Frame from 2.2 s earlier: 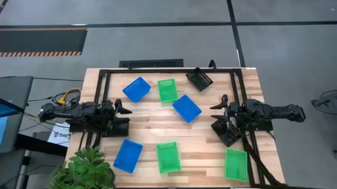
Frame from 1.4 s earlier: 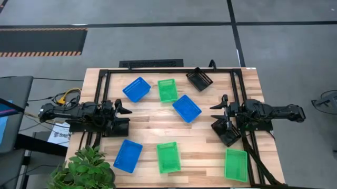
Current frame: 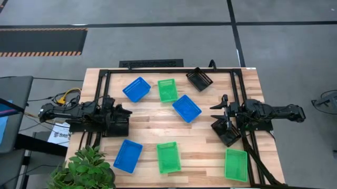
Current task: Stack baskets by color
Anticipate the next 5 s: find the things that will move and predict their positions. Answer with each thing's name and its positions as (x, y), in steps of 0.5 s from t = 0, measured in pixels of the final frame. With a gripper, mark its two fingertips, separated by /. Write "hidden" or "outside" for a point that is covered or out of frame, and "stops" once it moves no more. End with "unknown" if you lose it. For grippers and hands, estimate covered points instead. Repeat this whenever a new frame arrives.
robot's left gripper: (132, 114)/(130, 116) (132, 113)/(130, 113) (132, 109)/(130, 108) (132, 109)/(130, 108) (132, 107)/(130, 106) (131, 105)/(129, 104) (124, 97)/(118, 96) (124, 97)/(119, 98) (131, 109)/(132, 111) (133, 113)/(136, 116) (140, 117)/(142, 121)
robot's right gripper: (211, 116)/(210, 108) (211, 115)/(210, 108) (211, 115)/(210, 108) (211, 115)/(210, 108) (211, 114)/(210, 108) (211, 111)/(209, 109) (222, 95)/(218, 93) (222, 87)/(221, 83) (206, 102)/(209, 98) (206, 117)/(212, 115) (208, 138)/(213, 136)

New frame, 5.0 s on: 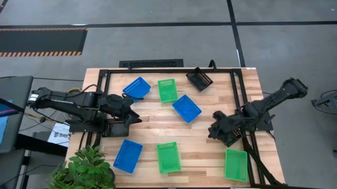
blue plastic basket: (137, 89) (137, 89) (137, 89) (137, 89) (137, 89) (137, 89) (137, 90) (141, 97) (145, 103) stops
robot's left gripper: (140, 117)/(142, 121) (138, 120)/(141, 124) (133, 117)/(136, 120) (128, 102)/(133, 105) (126, 97)/(131, 100) (124, 84)/(130, 86) (131, 81)/(136, 83) (137, 98)/(142, 100) (139, 99)/(144, 101) (132, 94)/(136, 95) (127, 92)/(130, 93)
robot's right gripper: (208, 138)/(213, 136) (219, 143)/(225, 141) (210, 126)/(215, 124) (197, 112)/(202, 108) (169, 105)/(173, 100) (165, 111)/(168, 104) (182, 110)/(186, 103) (184, 111)/(189, 104) (174, 108)/(180, 103) (154, 104)/(160, 102) (149, 108)/(156, 108)

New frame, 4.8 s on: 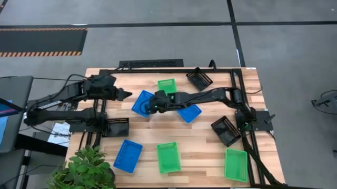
blue plastic basket: (145, 103) (146, 105) (153, 104) (170, 96) (186, 88) (188, 99) (189, 105) (190, 106) (190, 107) stops
robot's left gripper: (129, 93)/(132, 93) (127, 92)/(130, 93) (127, 92)/(130, 93) (127, 91)/(130, 92) (130, 87)/(132, 88) (129, 83)/(131, 84) stops
robot's right gripper: (150, 108)/(156, 107) (149, 108)/(155, 108) (152, 112)/(153, 112) (156, 98)/(156, 98) (196, 91)/(196, 91) (197, 103)/(197, 103) (194, 105)/(195, 104) (194, 106)/(195, 106) (196, 106)/(197, 105) stops

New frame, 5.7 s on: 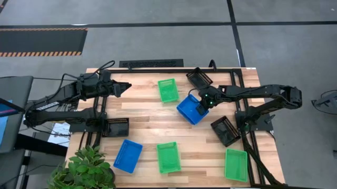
blue plastic basket: (193, 109) (193, 110) (193, 111) (190, 112) (186, 114) stops
blue plastic basket: (191, 111) (192, 111) (193, 112) (190, 113) (186, 114) stops
robot's right gripper: (198, 107)/(199, 106) (198, 109)/(201, 106) (198, 108)/(201, 105) (199, 112)/(202, 109) (192, 116)/(195, 114) (190, 110)/(193, 109) (203, 103)/(206, 102) (214, 107)/(217, 105) (224, 116)/(227, 114) (226, 120)/(231, 116) (227, 123)/(231, 120)

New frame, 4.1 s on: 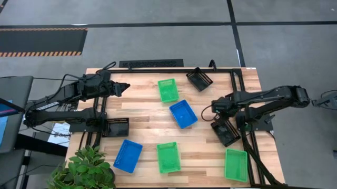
black plastic basket: (226, 131) (226, 131) (225, 132) (221, 129) (215, 110) (210, 97) (205, 86) (202, 80) (202, 81) stops
robot's right gripper: (224, 117)/(228, 114) (227, 121)/(232, 117) (226, 124)/(230, 121) (225, 120)/(225, 119) (218, 101)/(218, 101) (214, 73)/(214, 73) (204, 65)/(204, 65) (202, 72)/(202, 72) (203, 73)/(204, 73) stops

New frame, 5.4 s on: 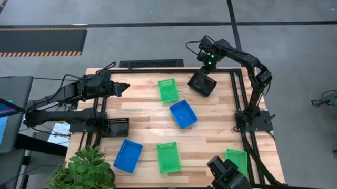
robot's right gripper: (204, 74)/(206, 72) (204, 75)/(206, 73) (204, 74)/(207, 70) (203, 74)/(206, 70) (202, 74)/(205, 70) (203, 73)/(206, 69) (203, 74)/(206, 70) (204, 79)/(206, 76) (206, 77)/(206, 77) (205, 79)/(205, 79) (207, 81)/(207, 80)

